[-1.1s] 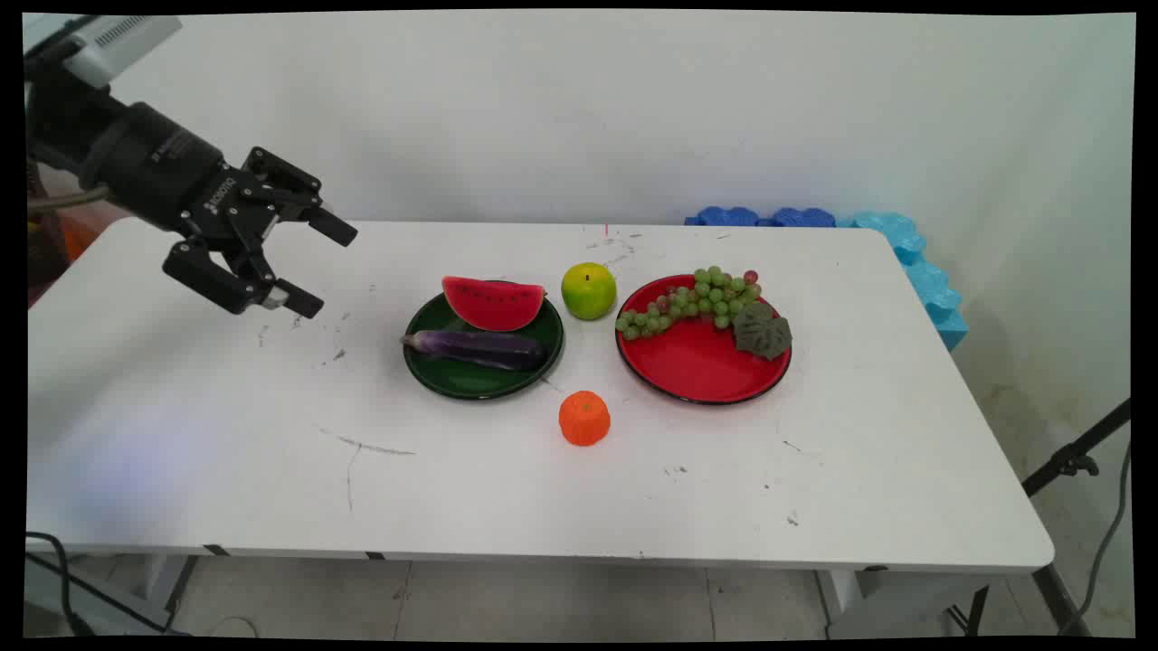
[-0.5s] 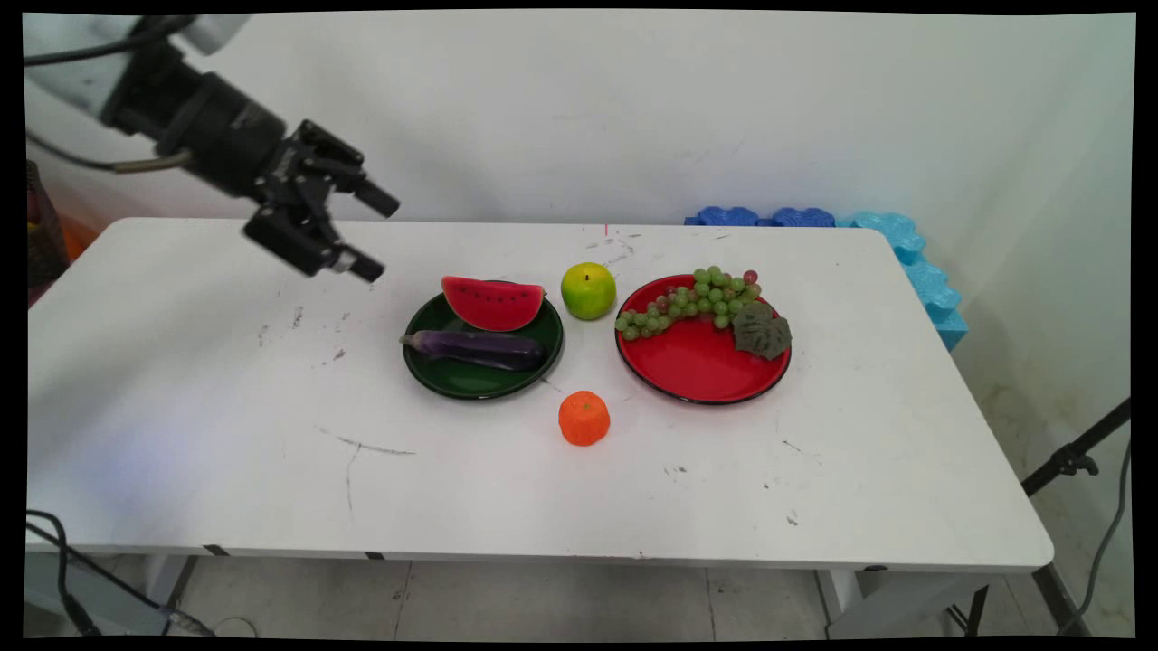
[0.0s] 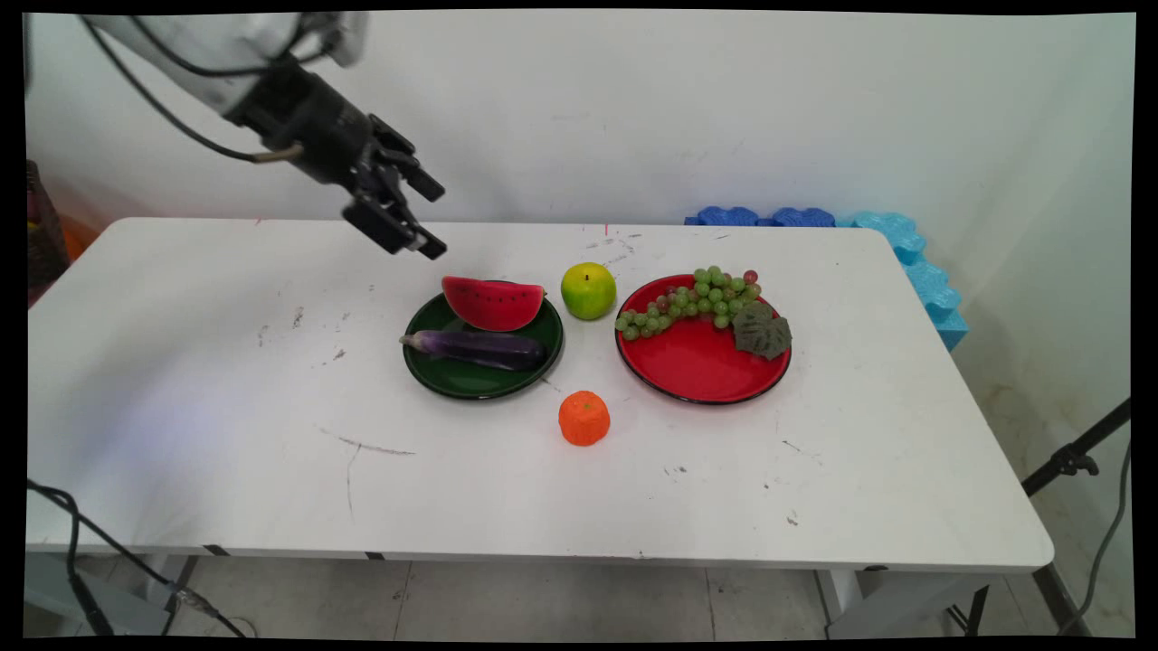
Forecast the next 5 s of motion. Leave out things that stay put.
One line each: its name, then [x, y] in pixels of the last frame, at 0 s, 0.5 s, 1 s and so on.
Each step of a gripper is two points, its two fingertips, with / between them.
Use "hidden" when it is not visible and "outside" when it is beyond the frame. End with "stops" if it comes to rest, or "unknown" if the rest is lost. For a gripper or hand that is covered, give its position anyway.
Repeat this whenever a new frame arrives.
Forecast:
purple eggplant: [478, 349] [478, 349] [478, 349] [478, 349] [477, 348] [475, 348] [474, 345] [496, 313] [527, 288] [556, 333] [570, 398]
robot gripper: [440, 251]/[440, 193] [454, 276]/[453, 220] [457, 311]/[458, 257] [460, 342]/[465, 287] [462, 356]/[468, 307] [463, 359]/[466, 322] [463, 354]/[465, 327] [479, 322]/[480, 297] [505, 297]/[507, 273] [530, 342]/[535, 315] [544, 407]/[551, 380]

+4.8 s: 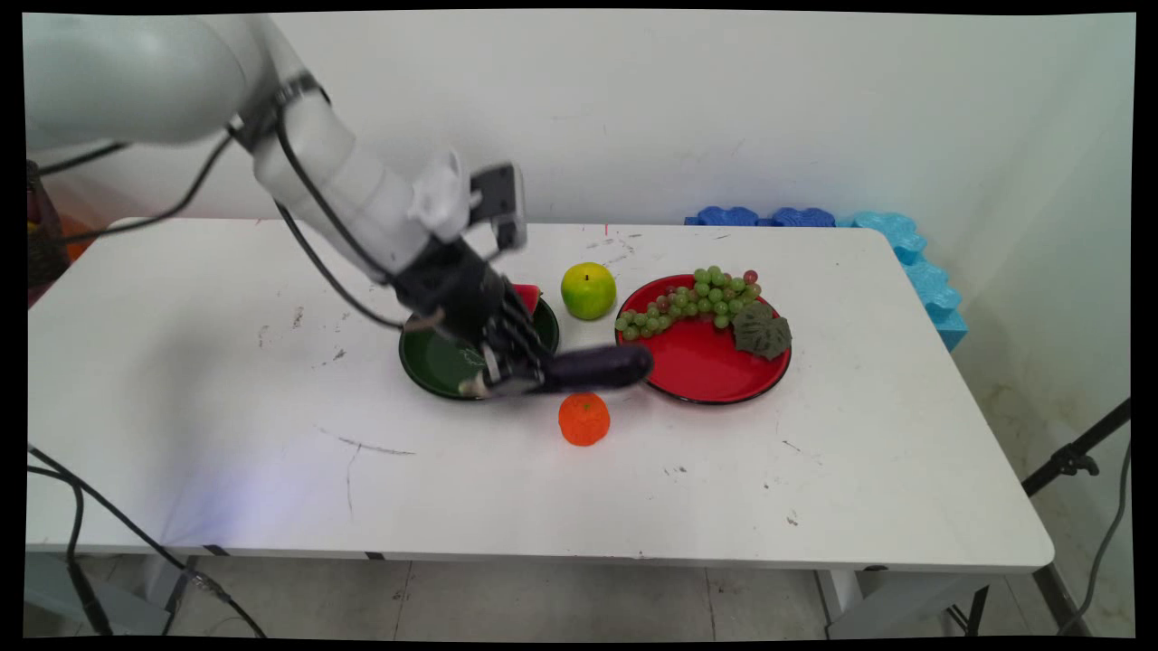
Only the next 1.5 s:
purple eggplant: [566, 373] [576, 435] [583, 459] [589, 480]
robot gripper: [539, 382]/[546, 354] [551, 446]/[558, 419] [562, 473]/[566, 427] [572, 497]/[574, 430]

